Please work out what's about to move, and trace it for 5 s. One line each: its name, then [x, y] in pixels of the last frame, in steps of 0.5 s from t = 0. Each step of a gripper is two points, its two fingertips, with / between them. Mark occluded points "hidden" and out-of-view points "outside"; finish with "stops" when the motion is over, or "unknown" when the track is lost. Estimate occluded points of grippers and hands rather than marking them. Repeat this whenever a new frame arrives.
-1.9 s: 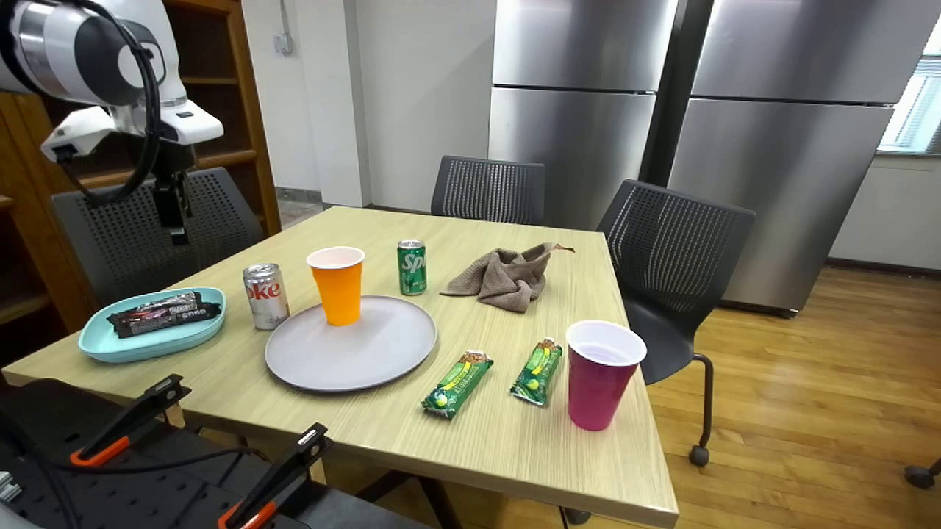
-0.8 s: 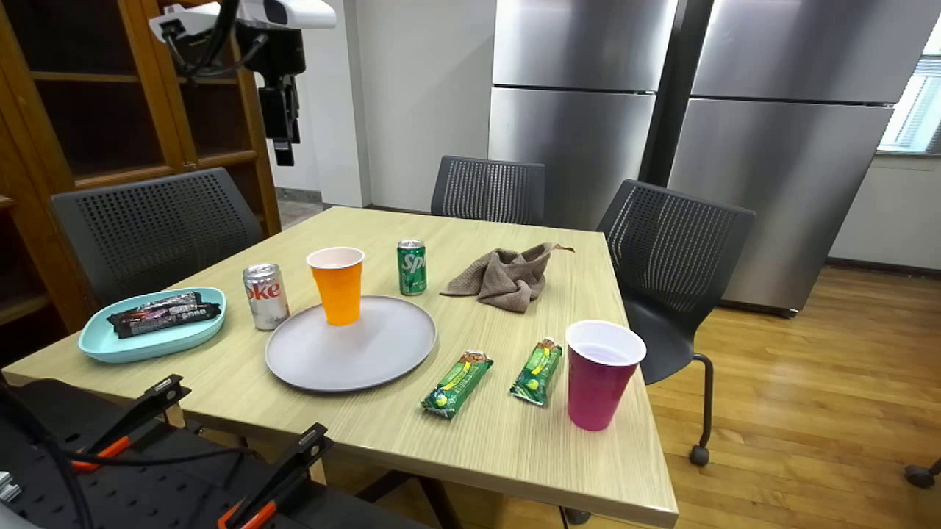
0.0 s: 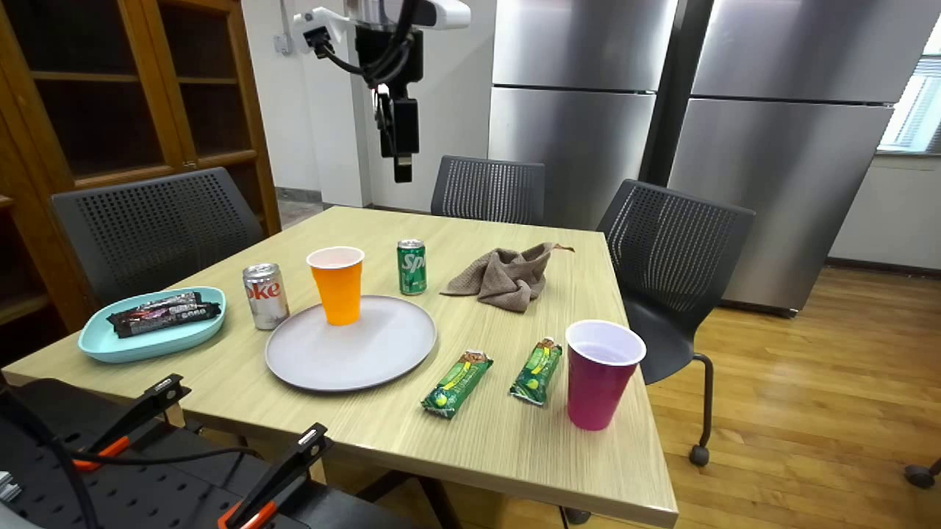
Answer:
gripper: [406, 181]/[389, 159] [448, 213]/[415, 194] [447, 215]/[414, 196] [461, 253]/[417, 235] [489, 297]/[434, 281] [493, 333]/[438, 318] [494, 363]/[440, 348] [502, 388]/[446, 372] stops

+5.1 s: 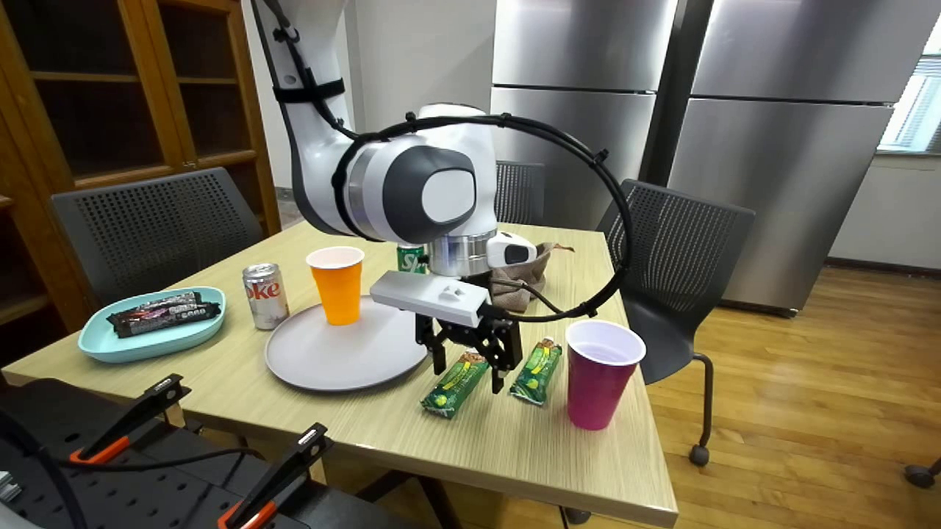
green snack bar: [457, 384] [457, 384] [457, 384] [458, 384] [460, 383] [462, 378] [448, 365] [424, 346] [392, 319] [360, 292] [324, 268]
gripper: [496, 389]/[440, 375] [495, 387]/[440, 373] [488, 388]/[433, 374] [474, 391]/[446, 383] [475, 388]/[452, 382] [481, 382]/[457, 378] [467, 367]/[442, 365] [444, 347]/[418, 346] [418, 316]/[392, 317] [387, 281]/[363, 283] [342, 267]/[318, 269]

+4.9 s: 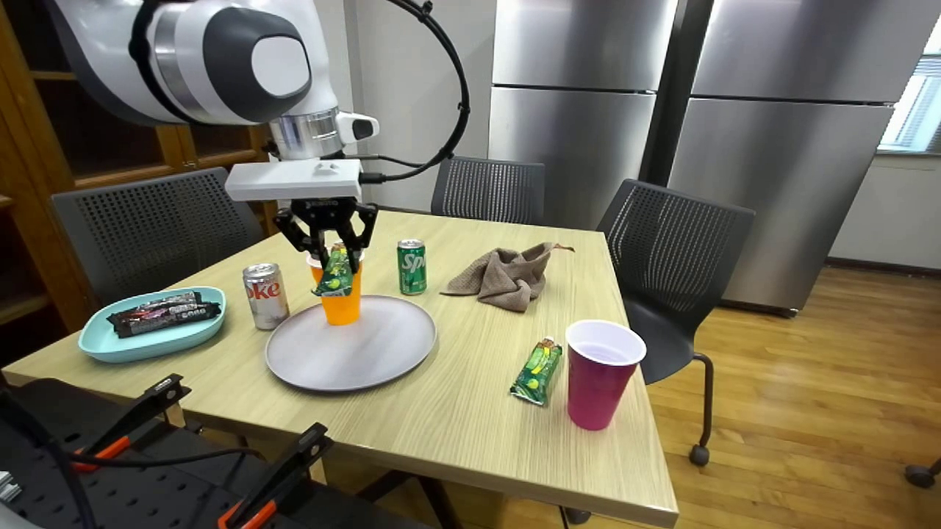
green snack bar: [337, 272] [290, 259] [242, 252] [196, 256] [157, 269] [137, 288] [136, 298] [155, 295] [168, 294] [175, 298] [184, 310]
gripper: [355, 270]/[330, 272] [308, 258]/[284, 260] [259, 249]/[233, 251] [218, 253]/[190, 256] [178, 265]/[148, 268] [159, 287]/[127, 290] [157, 296]/[126, 300] [175, 293]/[147, 298] [185, 295]/[158, 300] [193, 294]/[158, 299] [217, 287]/[152, 297]

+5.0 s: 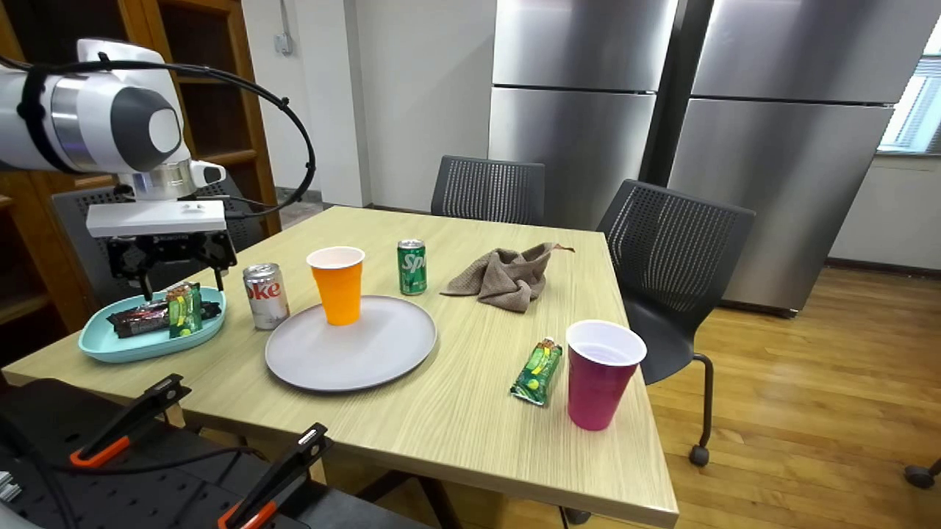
gripper: [217, 287]/[152, 297] [220, 268]/[155, 278] [218, 245]/[151, 257] [242, 212]/[176, 225] [305, 209]/[241, 216] [384, 202]/[318, 204] [472, 217]/[403, 211] [509, 239]/[443, 229] [512, 244]/[446, 233] [540, 258]/[473, 244] [572, 278]/[506, 259]

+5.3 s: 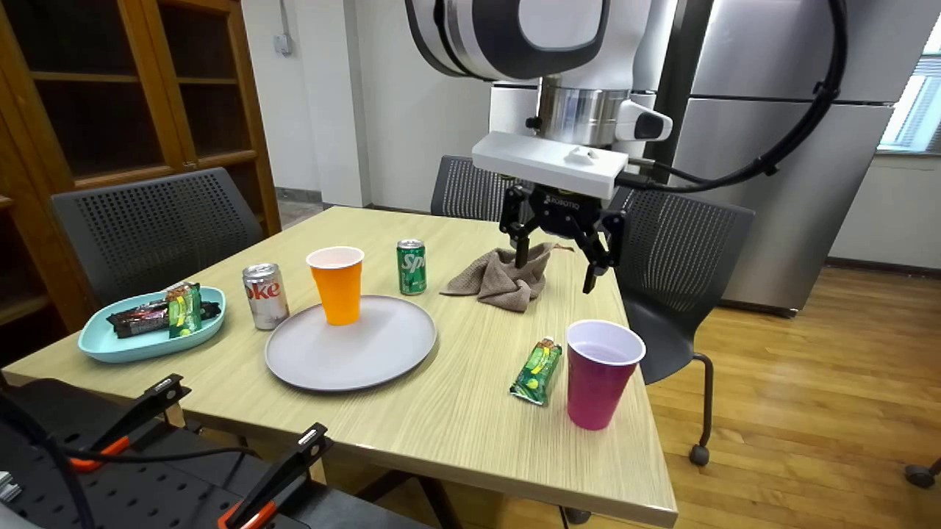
purple plastic cup: [600, 373] [600, 373] [595, 372] [599, 366] [602, 361] [605, 349] [605, 320] [574, 299] [506, 287] [466, 280] [431, 275]
gripper: [587, 290]/[523, 270] [593, 319]/[532, 297] [595, 332]/[537, 311] [583, 334]/[551, 322] [577, 327]/[572, 325] [589, 323]/[586, 322] [597, 295]/[594, 295] [566, 259]/[562, 258] [485, 253]/[482, 254] [425, 257]/[421, 257] [394, 246]/[391, 246]

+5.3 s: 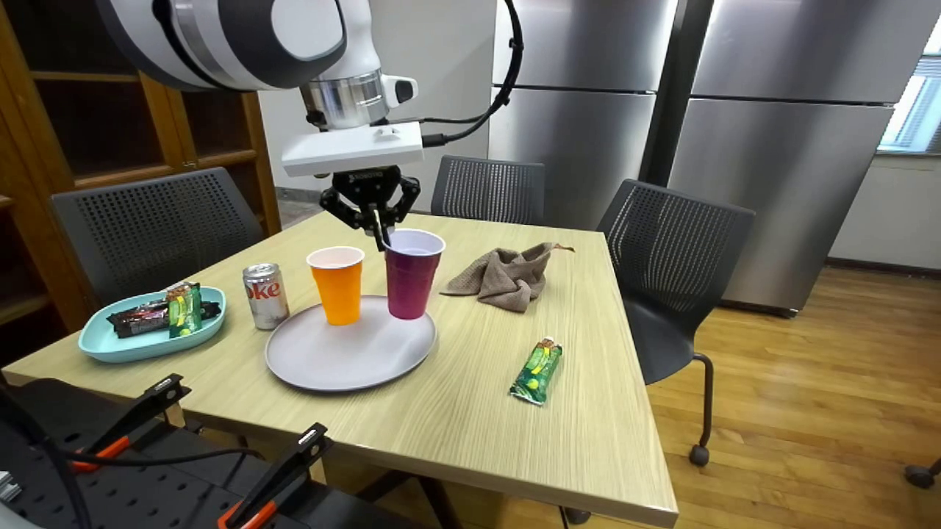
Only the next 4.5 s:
purple plastic cup: [412, 272] [407, 282] [403, 293] [398, 303] [391, 310] stops
gripper: [387, 247]/[383, 248] [381, 259]/[378, 259] [377, 270]/[374, 271] [374, 279]/[371, 280] [377, 275]/[347, 283] [386, 253]/[327, 265] [406, 234]/[343, 237] [466, 224]/[400, 218] [514, 227]/[450, 214] [517, 230]/[453, 217]

